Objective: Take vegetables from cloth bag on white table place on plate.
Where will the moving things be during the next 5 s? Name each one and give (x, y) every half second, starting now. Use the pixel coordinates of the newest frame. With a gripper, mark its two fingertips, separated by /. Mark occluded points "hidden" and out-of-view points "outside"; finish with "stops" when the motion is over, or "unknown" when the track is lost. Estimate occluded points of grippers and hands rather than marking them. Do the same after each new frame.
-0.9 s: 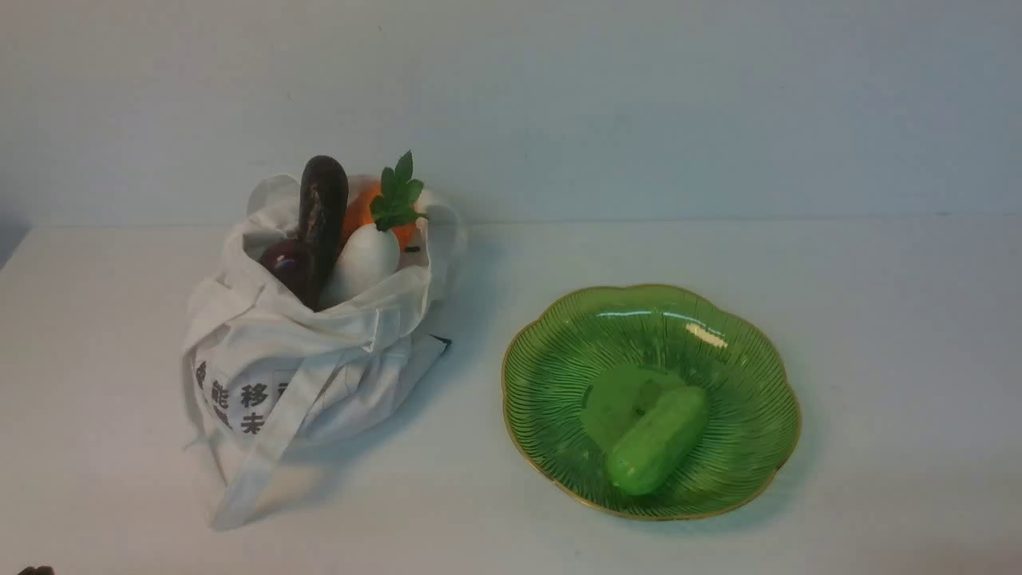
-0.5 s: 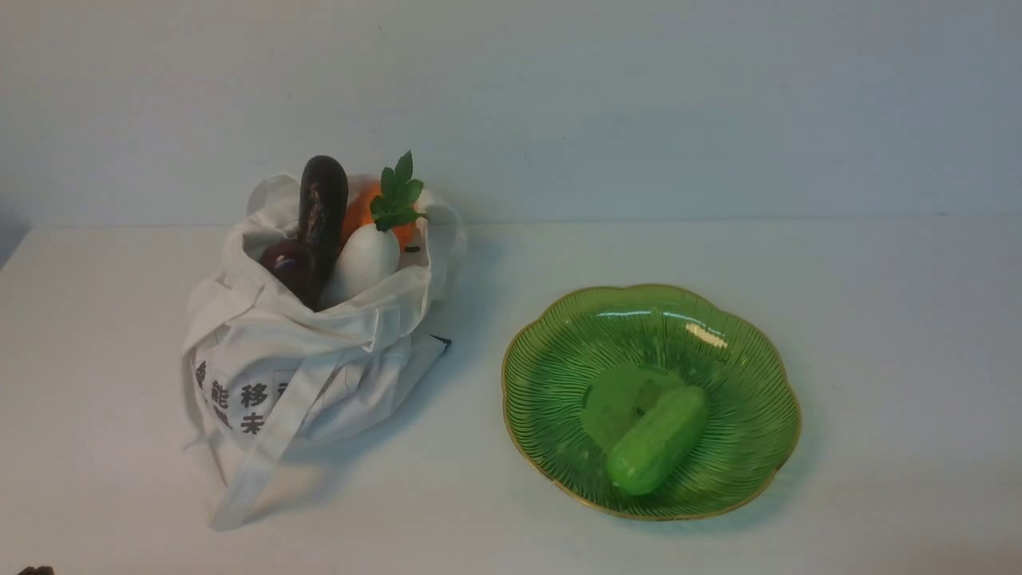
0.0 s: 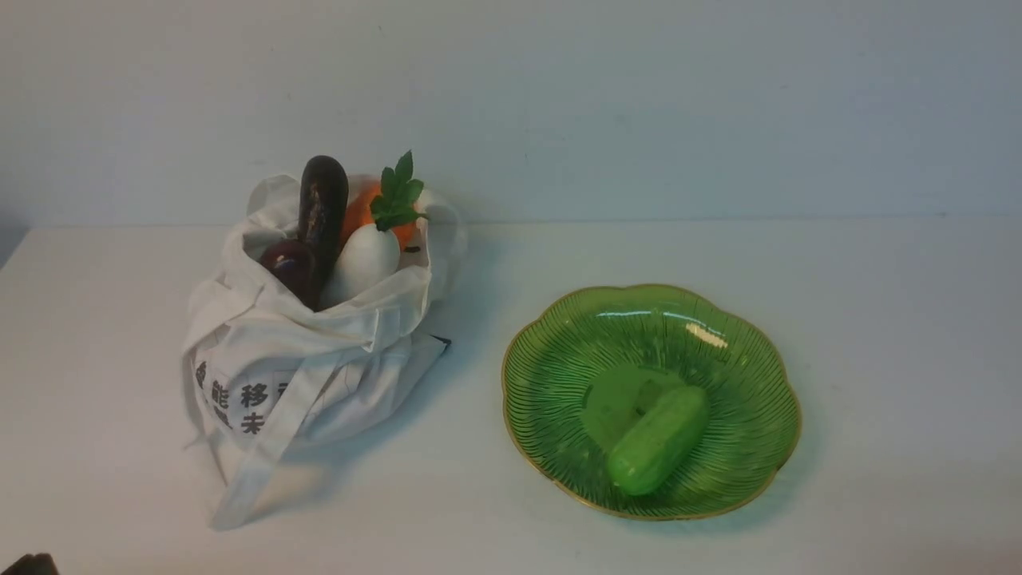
long dark purple eggplant: (318, 233) (318, 233) (318, 233) (318, 233) (310, 202) (301, 162) (291, 123) (399, 191) (536, 286) (645, 377) (649, 389)
robot's left gripper: outside outside outside (257, 168)/(257, 168) (307, 151)/(333, 156) (289, 184)/(344, 195) (267, 65)/(312, 74) (540, 49)/(585, 74) (616, 300)/(651, 323) (603, 245)/(663, 278) outside

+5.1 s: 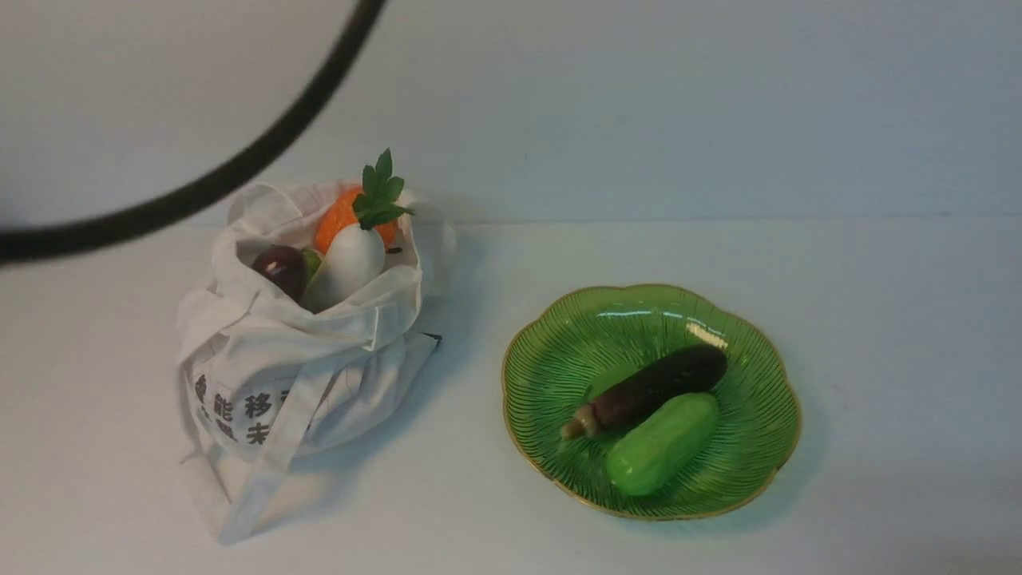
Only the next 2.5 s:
robot's left gripper: outside (98, 107)/(98, 107) outside outside outside outside

